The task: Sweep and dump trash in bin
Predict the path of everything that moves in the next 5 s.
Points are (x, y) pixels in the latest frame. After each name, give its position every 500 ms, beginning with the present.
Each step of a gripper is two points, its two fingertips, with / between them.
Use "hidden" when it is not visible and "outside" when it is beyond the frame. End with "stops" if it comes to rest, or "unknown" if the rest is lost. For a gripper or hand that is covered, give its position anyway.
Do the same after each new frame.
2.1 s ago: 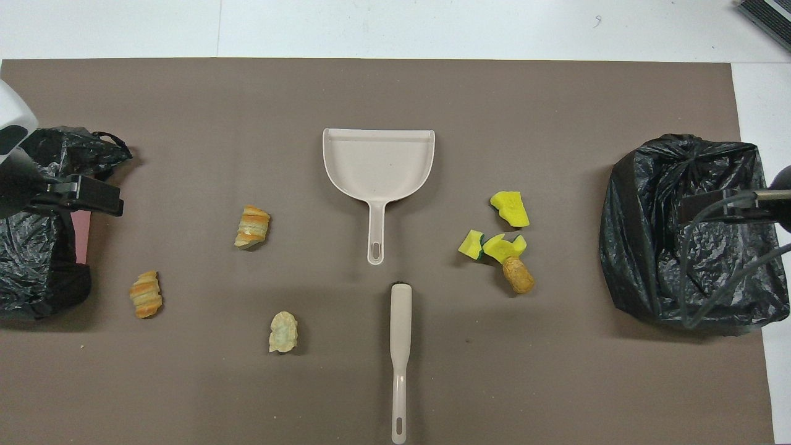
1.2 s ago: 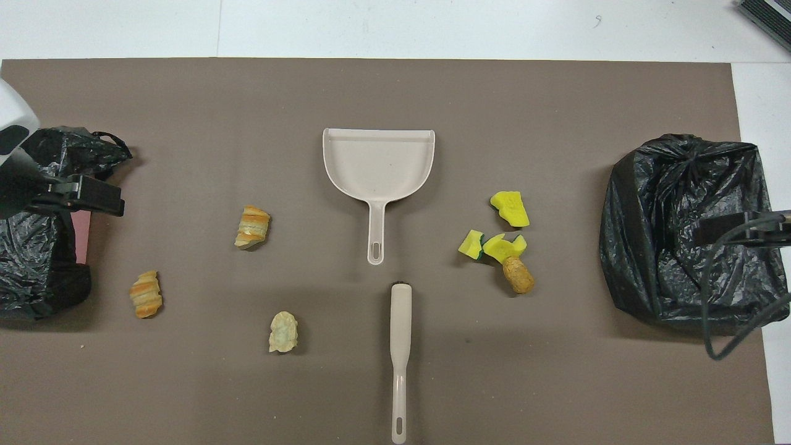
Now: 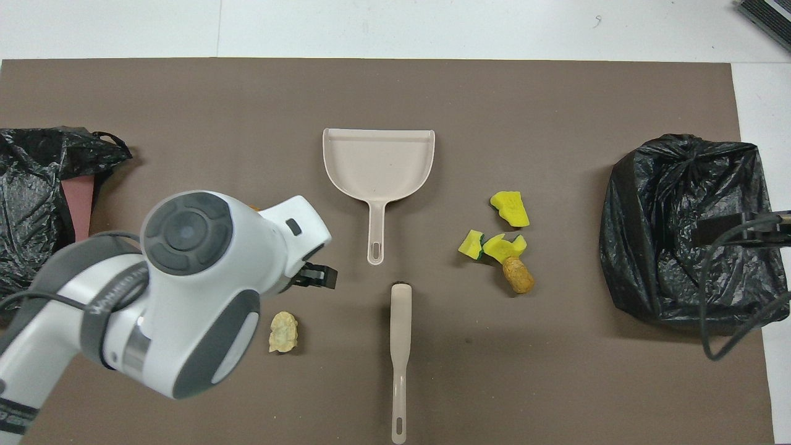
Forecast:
beige hand brush: (399, 358) (399, 358) (399, 358) (399, 358) (380, 357) (315, 339) (221, 308) (108, 297) (110, 317) (173, 303) (236, 288)
striped croissant piece: (252, 227) (252, 227) (252, 227) (252, 227) (252, 227) (252, 227) (252, 227) (252, 227) (252, 227) (254, 225) (263, 215)
striped croissant piece: hidden (146, 294) (146, 294) (146, 294) (146, 294) (146, 294) (146, 294) (146, 294) (146, 294) (200, 278) (263, 259)
robot's left gripper: (339, 293)/(287, 283) (404, 361)/(358, 349) (428, 391)/(384, 378) (423, 388)/(380, 376) (393, 384)/(381, 381) (330, 367)/(315, 367) (228, 330)/(213, 334) (132, 322)/(117, 330) (124, 343)/(109, 350) (209, 319)/(196, 324) (268, 309)/(255, 313)
robot's right gripper: (771, 238)/(698, 237) (771, 238)/(698, 237) (771, 238)/(698, 237) (771, 238)/(698, 237) (771, 238)/(697, 237) (771, 238)/(698, 238) (773, 237)/(699, 237) (636, 221)/(570, 220) (468, 225)/(414, 220) (406, 229)/(360, 227) (404, 228)/(362, 228)

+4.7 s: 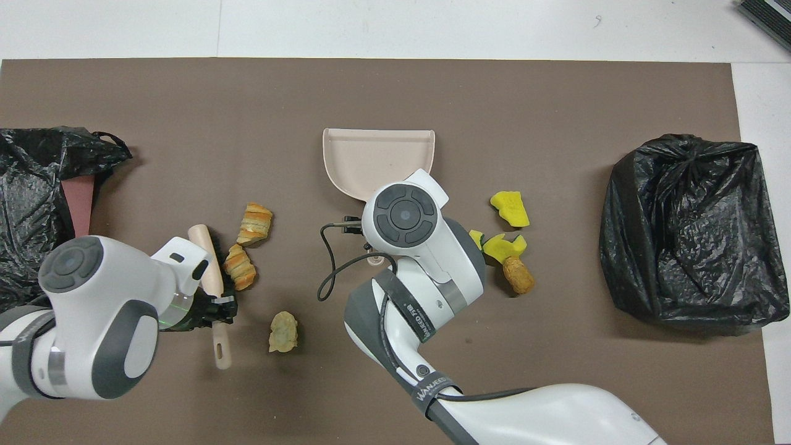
beige dustpan: (378, 176) (378, 176) (377, 169) (382, 179) (400, 231) (393, 243) (365, 252) (355, 246) stops
beige hand brush: (213, 292) (254, 284) (269, 326) (283, 363) (289, 371) (270, 337) (242, 269) (216, 226) (225, 221) (269, 249) (293, 260)
striped croissant piece: (255, 224) (269, 209) (269, 209) (269, 209) (269, 209) (268, 207) (263, 201) (263, 201) (269, 204) (302, 217) (325, 226)
striped croissant piece: (240, 267) (280, 252) (281, 252) (281, 252) (281, 252) (279, 248) (273, 232) (273, 232) (277, 235) (304, 252) (329, 267)
pale bread piece: (283, 331) (283, 331) hidden hidden (276, 329) (261, 318) (255, 306) stops
robot's left gripper: (247, 314)/(234, 318) (264, 305)/(251, 309) (267, 348)/(253, 350) (296, 421)/(281, 419) (288, 392)/(274, 390) (255, 325)/(243, 322) (238, 298)/(226, 295) (220, 250)/(208, 248) (222, 251)/(210, 249) (292, 283)/(280, 283) (307, 290)/(294, 292)
robot's right gripper: (407, 227)/(361, 226) (402, 229)/(365, 229) (393, 222)/(379, 227) (445, 227)/(435, 240) (469, 248)/(465, 263) (453, 264)/(449, 279) (431, 264)/(426, 280) (424, 259)/(419, 274) stops

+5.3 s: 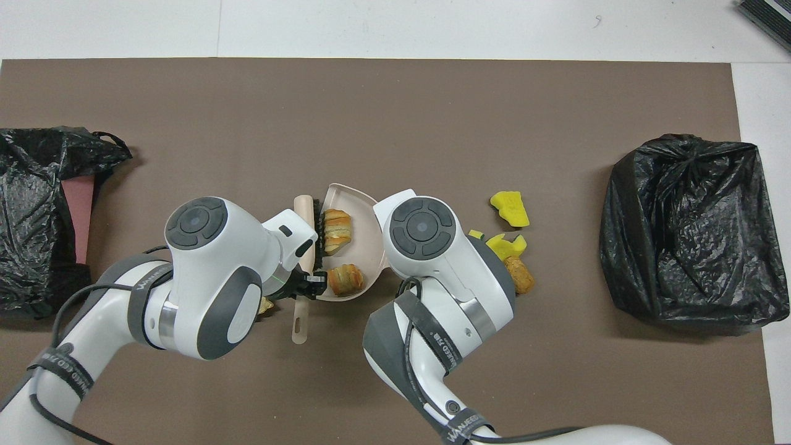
beige dustpan: (351, 245) (349, 258) (349, 260) (354, 257) (365, 252) (371, 250) (465, 206) (586, 174) (687, 198) (751, 229) (767, 243)
beige hand brush: (303, 266) (204, 321) (224, 340) (271, 331) (317, 317) (295, 300) (308, 319) (335, 345) stops
striped croissant piece: (336, 231) (326, 243) (326, 245) (334, 240) (349, 233) (357, 231) (452, 185) (572, 152) (675, 177) (725, 206) (699, 220)
striped croissant piece: (345, 279) (342, 292) (342, 292) (348, 290) (359, 287) (365, 284) (452, 245) (565, 217) (671, 240) (730, 269) (717, 285)
pale bread piece: (251, 303) (251, 303) (256, 301) (292, 286) (333, 266) (339, 262) (426, 215) (541, 182) (648, 210) (706, 243) (693, 255)
robot's left gripper: (264, 298)/(250, 301) (217, 343)/(203, 349) (249, 363)/(236, 367) (330, 348)/(318, 350) (325, 330)/(312, 333) (294, 316)/(281, 319) (335, 353)/(322, 356) (347, 370)/(334, 373) (348, 368)/(335, 371) (355, 339)/(313, 350) (297, 276)/(249, 289)
robot's right gripper: (418, 258)/(414, 273) (414, 256)/(412, 271) (415, 258)/(413, 273) (421, 255)/(419, 270) (432, 250)/(430, 265) (451, 243)/(448, 258) (535, 206)/(529, 223) (712, 203)/(705, 221) outside outside outside

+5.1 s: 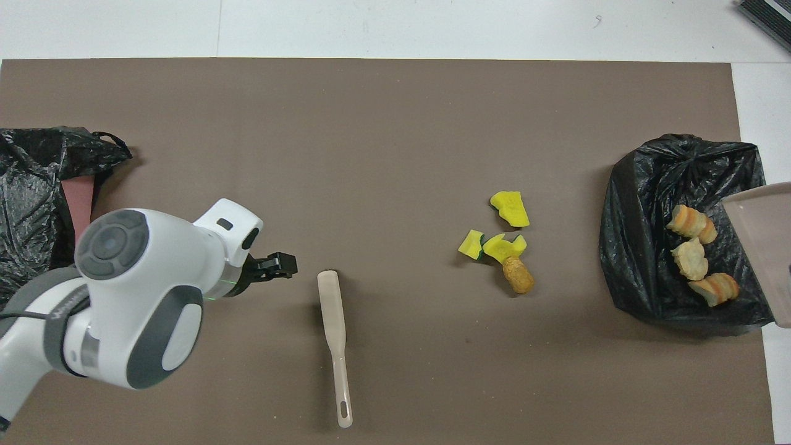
beige dustpan: (771, 247) (766, 237) (579, 191) (447, 168) (359, 156) (345, 158) (342, 159) stops
beige hand brush: (335, 345) (335, 345) (335, 345) (335, 345) (335, 345) (335, 345) (335, 345) (335, 345) (336, 345) (341, 345) (389, 326)
robot's left gripper: (274, 263)/(225, 276) (200, 232)/(146, 239) (153, 216)/(91, 220) (143, 204)/(79, 203) (144, 204)/(80, 202) (145, 204)/(81, 202) (153, 197)/(90, 195) (239, 177)/(184, 181) (323, 183)/(274, 187) (360, 205)/(315, 208) (349, 210)/(334, 211)
robot's right gripper: outside outside (636, 254)/(616, 265) (462, 233)/(444, 235) (363, 212)/(348, 211) (353, 214)/(332, 213) (365, 255)/(314, 260) (373, 365)/(325, 377) (374, 379)/(332, 391) (358, 379)/(345, 382) (406, 362)/(393, 365)

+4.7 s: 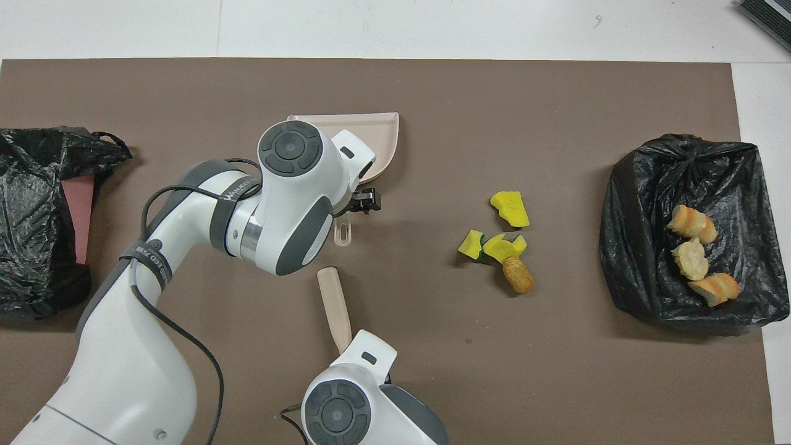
beige dustpan: (342, 159) (334, 155) (323, 149) (287, 181) (288, 213) (310, 224) (343, 246) (354, 258) (364, 265) stops
beige hand brush: (342, 342) (426, 313) (512, 283) (563, 285) (531, 295) (505, 292) (491, 285) (504, 290) (471, 300) (412, 301) (469, 278)
yellow sponge chunk: (509, 208) (509, 208) (509, 208) (507, 207) (502, 206) (495, 206) (492, 207) (491, 209) (486, 217) (477, 224) (477, 224)
small yellow-green sponge piece: (471, 244) (471, 244) (471, 244) (470, 244) (462, 250) (438, 259) (415, 266) (414, 269) (405, 272) (351, 266) (351, 264)
notched yellow sponge piece: (503, 247) (503, 247) (503, 247) (501, 249) (489, 253) (462, 259) (439, 262) (439, 264) (426, 261) (360, 239) (360, 235)
brown nugget: (518, 274) (518, 274) (518, 274) (515, 275) (502, 279) (476, 282) (457, 283) (457, 283) (440, 286) (369, 293) (370, 294)
robot's left gripper: (362, 210)/(327, 212) (346, 206)/(332, 207) (313, 206)/(297, 206) (264, 253)/(248, 249) (264, 275)/(250, 269) (272, 278)/(263, 266) (270, 269)/(267, 253) (287, 276)/(285, 261) (298, 282)/(296, 267) stops
robot's right gripper: (367, 376)/(354, 379) (455, 348)/(441, 350) (561, 313)/(545, 313) (584, 321)/(570, 323) (537, 332)/(523, 335) (496, 334)/(482, 336) (510, 323)/(495, 323) (513, 338)/(499, 338) (461, 344)/(448, 344) (423, 344)/(410, 344) (531, 302)/(516, 305)

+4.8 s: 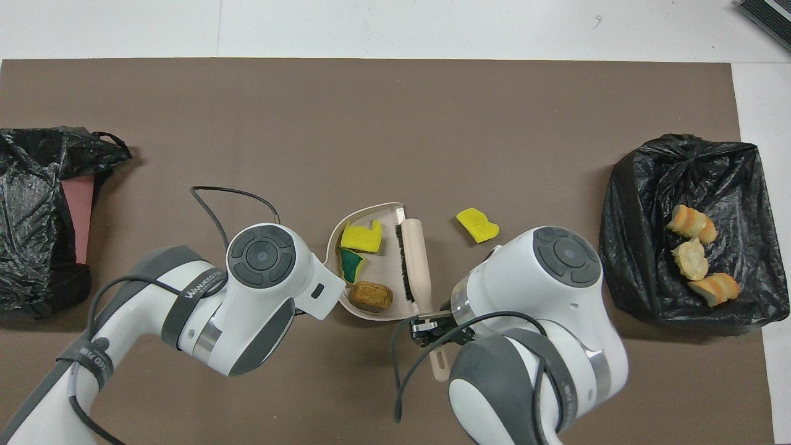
beige dustpan: (365, 263) (366, 260) (366, 259) (366, 258) (355, 248) (326, 223) (287, 201) (235, 185) (115, 182) (27, 193) (5, 203)
beige hand brush: (421, 297) (531, 254) (490, 270) (437, 284) (407, 303) (413, 332) (408, 353) (402, 354) (404, 359) stops
yellow sponge chunk: (477, 224) (477, 224) (438, 226) (396, 242) (362, 245) (343, 222) (312, 201) (260, 186) (135, 186) (30, 197) (2, 209)
small yellow-green sponge piece: (351, 265) (350, 262) (350, 261) (348, 260) (335, 251) (305, 229) (269, 207) (218, 191) (92, 188) hidden hidden
notched yellow sponge piece: (361, 236) (359, 233) (358, 231) (355, 233) (341, 224) (310, 200) (273, 178) (223, 162) (99, 157) hidden hidden
brown nugget: (370, 295) (370, 291) (371, 289) (370, 289) (359, 280) (329, 257) (293, 236) (240, 222) (111, 222) (17, 232) (1, 245)
robot's left gripper: (299, 283)/(296, 268) (300, 282)/(296, 267) (300, 282)/(296, 267) (300, 282)/(296, 267) (286, 274)/(282, 260) (249, 251)/(244, 237) (190, 222)/(187, 207) (92, 201)/(90, 184) outside outside outside
robot's right gripper: (479, 324)/(465, 326) (570, 280)/(556, 284) (499, 306)/(486, 310) (424, 329)/(411, 332) (471, 333)/(457, 334) (460, 384)/(445, 385) (411, 398)/(397, 398) (414, 396)/(396, 396) (435, 364)/(386, 364) (496, 283)/(441, 283) (626, 214)/(567, 217)

